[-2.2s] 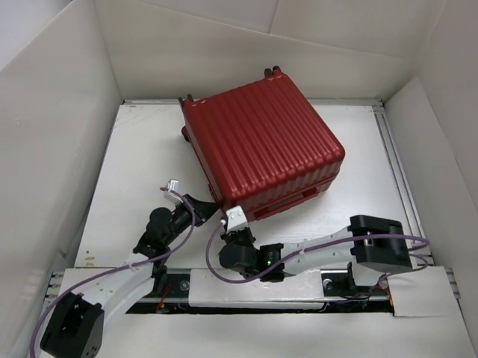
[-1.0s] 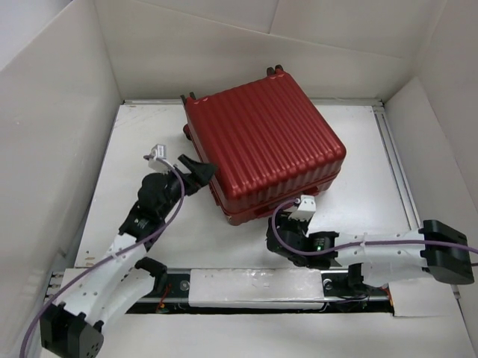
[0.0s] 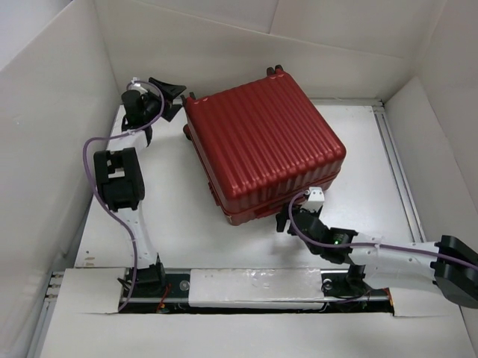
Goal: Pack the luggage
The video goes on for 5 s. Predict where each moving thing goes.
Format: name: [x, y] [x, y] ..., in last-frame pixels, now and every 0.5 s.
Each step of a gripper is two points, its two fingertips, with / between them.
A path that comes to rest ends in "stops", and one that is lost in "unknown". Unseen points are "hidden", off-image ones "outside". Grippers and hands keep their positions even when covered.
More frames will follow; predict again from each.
red ribbed hard-shell suitcase: [264, 145] [264, 145] [250, 144] [238, 146] [238, 147] [238, 147] [238, 148] [230, 149] [227, 147] [228, 142] [241, 142]
robot's left gripper: [181, 105]/[185, 86] [200, 99]/[199, 87] [176, 122]/[174, 110] [161, 157]/[164, 143] [161, 161]/[165, 147] [162, 160]/[165, 147] [162, 160]/[165, 147] [156, 165]/[158, 152] [141, 165]/[142, 153] [154, 169]/[156, 159] [176, 179]/[181, 173]
robot's right gripper: [277, 215]/[297, 214] [274, 215]/[294, 214] [289, 201]/[308, 199] [296, 189]/[307, 187] [282, 215]/[293, 210] [278, 211]/[287, 207] [279, 215]/[279, 215] [275, 223]/[275, 223] [271, 209]/[271, 209] [273, 208]/[273, 208] [253, 174]/[253, 174]

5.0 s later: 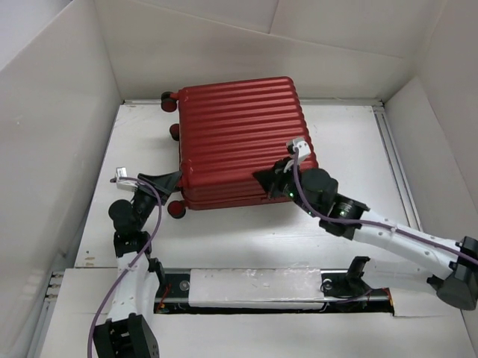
red ribbed hard-shell suitcase: [242, 142] [243, 142] [241, 142] [240, 142] [242, 145] [235, 141] [237, 137] [247, 139] [255, 141] [262, 144] [265, 145]
robot's left gripper: [176, 179]/[181, 173] [177, 177]/[181, 171] [170, 172]/[174, 163] [162, 171]/[166, 163] [160, 172]/[165, 165] [157, 171]/[161, 164] [162, 172]/[167, 165] [183, 175]/[188, 171] [200, 182]/[204, 180] [239, 203]/[240, 203] [237, 183]/[249, 184]
robot's right gripper: [253, 174]/[253, 174] [289, 213]/[298, 210] [304, 193]/[318, 190] [300, 192]/[301, 191] [291, 204]/[291, 204] [276, 203]/[276, 203] [228, 199]/[228, 199] [220, 205]/[220, 205] [228, 219]/[228, 219] [214, 244]/[214, 244] [264, 237]/[264, 237]

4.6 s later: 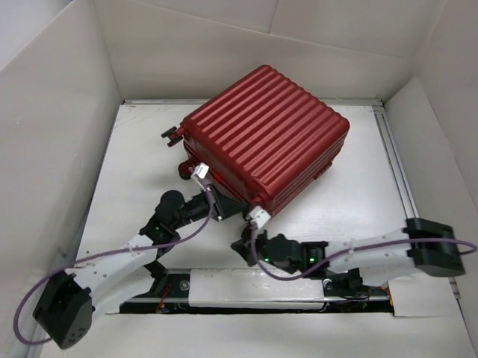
robot's left gripper: [247, 204]/[248, 204] [219, 171]/[234, 168] [198, 155]/[220, 142] [164, 157]/[176, 142] [171, 153]/[178, 137] [180, 144]/[182, 134] [179, 148]/[179, 137] [173, 135]/[173, 133] [164, 146]/[173, 130] [177, 148]/[185, 135] [179, 145]/[184, 136]
robot's right gripper: [231, 243]/[231, 243] [266, 237]/[268, 236] [268, 241]/[277, 236] [267, 242]/[279, 235] [268, 244]/[279, 237] [270, 245]/[281, 239] [281, 232]/[288, 229] [281, 226]/[292, 221] [275, 232]/[290, 224] [276, 227]/[291, 219] [278, 222]/[293, 215]

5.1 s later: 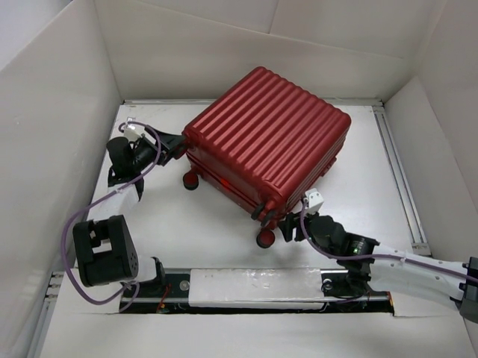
red ribbed hard-shell suitcase: [266, 146] [268, 148] [267, 147] [268, 147] [268, 147] [268, 147] [268, 147] [268, 147] [264, 151] [261, 154] [254, 152]
robot's left gripper: [179, 146]/[184, 137] [181, 136]/[181, 135] [184, 140]/[184, 140] [171, 157]/[178, 144] [175, 157]/[179, 144] [182, 158]/[179, 144] [183, 162]/[177, 147] [183, 156]/[178, 147] [182, 155]/[176, 144] [173, 158]/[169, 148] [184, 164]/[183, 163]
robot's right gripper: [278, 222]/[293, 215] [278, 223]/[292, 215] [286, 219]/[286, 219] [295, 221]/[295, 221] [295, 222]/[295, 222] [295, 222]/[295, 222] [295, 222]/[295, 222] [293, 221]/[293, 221] [284, 229]/[284, 229] [259, 238]/[259, 238] [229, 223]/[229, 223]

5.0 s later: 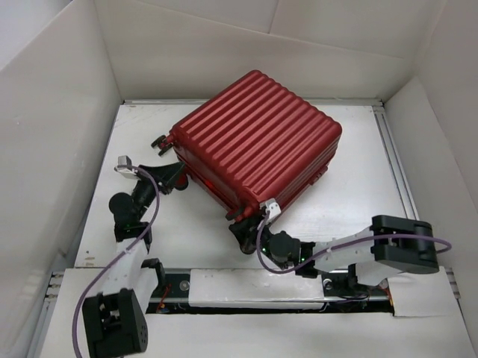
red ribbed hard-shell suitcase: [254, 152] [254, 151] [254, 151] [254, 151] [254, 151] [255, 151] [257, 149] [254, 143] [261, 141] stops
robot's left gripper: [182, 162]/[181, 161] [190, 173]/[191, 172] [184, 166]/[195, 169] [174, 106]/[191, 112] [240, 165]/[261, 170] [229, 185]/[253, 190] [256, 210]/[273, 220] [281, 218]/[298, 228] [310, 197]/[331, 210] [203, 190]/[224, 189] [192, 200]/[221, 196]
robot's right gripper: [230, 225]/[230, 225] [239, 225]/[254, 218] [286, 195]/[308, 193] [319, 163]/[340, 166] [328, 178]/[341, 179] [316, 192]/[327, 192] [305, 182]/[315, 181] [315, 148]/[331, 147] [330, 183]/[346, 184] [333, 194]/[333, 194] [313, 204]/[324, 204]

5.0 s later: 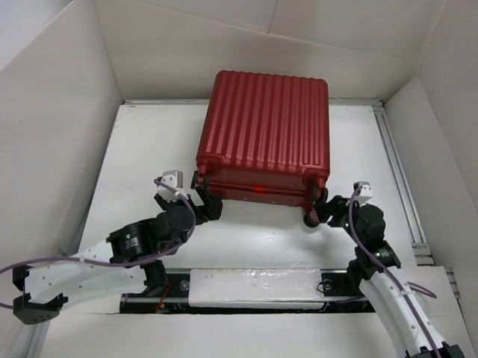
robot's left gripper: [191, 200]/[221, 196] [194, 197]/[225, 193] [232, 191]/[259, 197] [158, 155]/[185, 148] [183, 178]/[206, 181] [187, 177]/[210, 178] [197, 172]/[209, 173] [198, 171]/[209, 173] stops
robot's right gripper: [313, 205]/[324, 205] [307, 200]/[317, 198] [307, 200]/[317, 198] [307, 201]/[317, 198] [307, 200]/[315, 198] [307, 200]/[315, 198] [309, 198]/[312, 197] [306, 202]/[307, 202] [275, 208]/[275, 208] [304, 198]/[317, 197] [306, 191]/[318, 188]

